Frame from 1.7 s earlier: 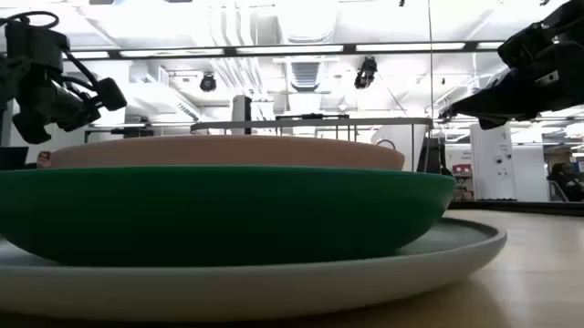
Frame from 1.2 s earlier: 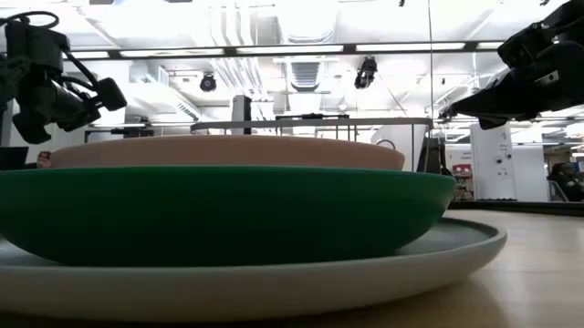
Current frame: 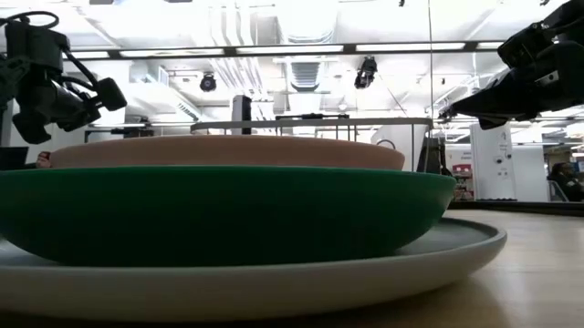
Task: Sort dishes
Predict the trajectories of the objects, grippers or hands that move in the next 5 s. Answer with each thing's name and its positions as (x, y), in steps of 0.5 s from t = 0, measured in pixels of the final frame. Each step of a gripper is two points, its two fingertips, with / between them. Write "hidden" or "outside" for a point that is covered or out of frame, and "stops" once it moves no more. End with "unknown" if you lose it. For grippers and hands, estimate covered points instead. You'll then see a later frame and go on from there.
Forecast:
robot's left gripper: (92, 119)/(92, 119) (92, 119)/(92, 119) (92, 119)/(92, 119) (92, 119)/(92, 119) (140, 75)/(140, 75) outside outside outside (197, 9)/(197, 9) (157, 78)/(157, 78) (123, 93)/(123, 93)
robot's right gripper: (451, 109)/(451, 109) (451, 109)/(451, 109) (451, 109)/(451, 109) (451, 109)/(451, 109) (446, 77)/(446, 77) (451, 33)/(451, 33) (437, 12)/(437, 12) (378, 12)/(378, 12) (363, 12)/(363, 12) (349, 59)/(349, 59) (315, 119)/(319, 122)

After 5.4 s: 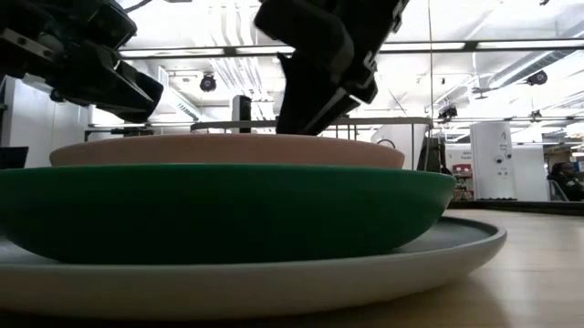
small orange plate: hidden hidden hidden (219, 159) hidden hidden hidden hidden hidden (222, 174) (219, 166)
pale pink plate: (227, 173) (227, 173) (227, 173) (224, 171) (211, 171) (212, 179) (217, 181) (217, 178) (215, 182) (209, 183) (199, 173)
robot's left gripper: (146, 104)/(146, 104) (143, 116)/(143, 116) stops
robot's right gripper: (281, 143)/(293, 143) (280, 155)/(292, 154) (273, 166)/(286, 165) (264, 197)/(278, 193) (270, 192)/(277, 190) (275, 179)/(277, 178) (277, 163)/(281, 162) (270, 188)/(277, 185) (272, 178)/(274, 177) (274, 149)/(276, 148) (266, 149)/(268, 149)

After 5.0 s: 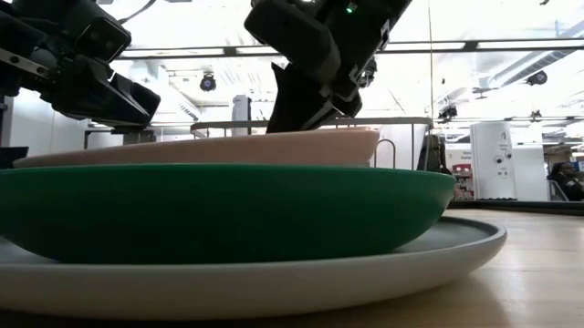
small orange plate: (219, 166) hidden hidden hidden hidden (201, 178) (224, 143) (248, 91) (283, 33) (302, 24) (306, 63)
pale pink plate: (199, 173) (208, 177) (209, 177) (192, 158) (163, 127) (175, 175) (203, 180) stops
robot's left gripper: (142, 119)/(142, 119) (142, 119)/(142, 119) (142, 120)/(142, 120) (143, 145)/(143, 145) (147, 162)/(147, 162) (149, 159)/(149, 159) (158, 136)/(158, 136) (154, 110)/(154, 110) (136, 74)/(136, 74) (132, 80)/(132, 80) (177, 78)/(177, 78)
robot's right gripper: (266, 149)/(268, 149) (266, 149)/(270, 150) (226, 151)/(237, 151) (234, 174)/(245, 171) (237, 185)/(239, 184) (244, 164)/(244, 164) (256, 107)/(256, 107) (270, 34)/(270, 34) outside outside (341, 38)/(341, 38)

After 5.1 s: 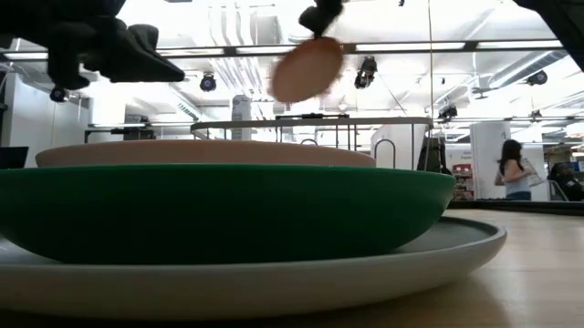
small orange plate: (307, 70) (267, 91) (271, 140) (275, 158) (277, 166) (277, 173) stops
robot's left gripper: (182, 77)/(182, 77) (177, 84)/(177, 84) (168, 87)/(168, 87) (166, 81)/(166, 81) (166, 82)/(166, 82) (166, 83)/(166, 83) (163, 72)/(163, 72) (146, 81)/(146, 81) (130, 114)/(130, 114) (89, 164)/(89, 164) (98, 176)/(98, 176)
robot's right gripper: (319, 40)/(319, 40) (273, 58)/(273, 58) (271, 105)/(271, 105) (272, 123)/(272, 123) (273, 130)/(273, 129) (275, 129)/(276, 121) (293, 77)/(298, 70) (315, 50)/(322, 56) (302, 69)/(315, 85) (306, 67)/(325, 95) (318, 151)/(342, 168)

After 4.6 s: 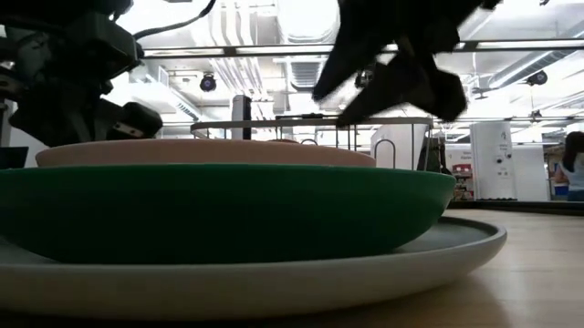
pale pink plate: (205, 178) (205, 178) (205, 178) (232, 135) (259, 93) (288, 71) (318, 63) (316, 75) (315, 87) (318, 107) (295, 86)
robot's left gripper: (92, 169)/(92, 169) (98, 178)/(98, 178) (101, 175)/(101, 175) (103, 170)/(103, 170) (97, 134)/(97, 134) (85, 110)/(85, 110) (81, 117)/(81, 117) (88, 129)/(88, 129) (81, 141)/(81, 141) (123, 133)/(123, 133) (161, 114)/(161, 114)
robot's right gripper: (312, 95)/(332, 119) (316, 154)/(339, 169) (310, 190)/(330, 200) (317, 187)/(318, 187) (324, 118)/(324, 118) (335, 36)/(335, 36) (357, 12)/(357, 12) (330, 38)/(330, 38) (321, 46)/(321, 46) (326, 77)/(326, 77) (302, 40)/(302, 40)

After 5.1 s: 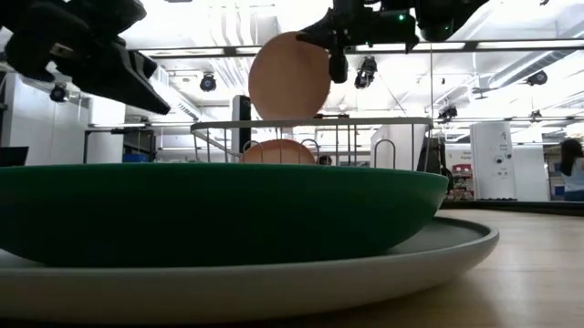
pale pink plate: (289, 79) (255, 94) (251, 115) (248, 126) (246, 120) (243, 128) (238, 143) (235, 151) (235, 148) stops
robot's left gripper: (166, 111)/(166, 111) (169, 78)/(169, 78) (167, 67)/(167, 67) (167, 66)/(167, 66) (167, 66)/(167, 66) (167, 66)/(167, 66) stops
robot's right gripper: (298, 36)/(298, 35) (262, 41)/(262, 41) (245, 62)/(245, 62) (247, 74)/(247, 74) (246, 67)/(246, 67) (245, 63)/(245, 63) (236, 92)/(236, 92) (235, 102)/(234, 96) (236, 101)/(231, 87) (234, 89)/(230, 71) (241, 99)/(239, 85)

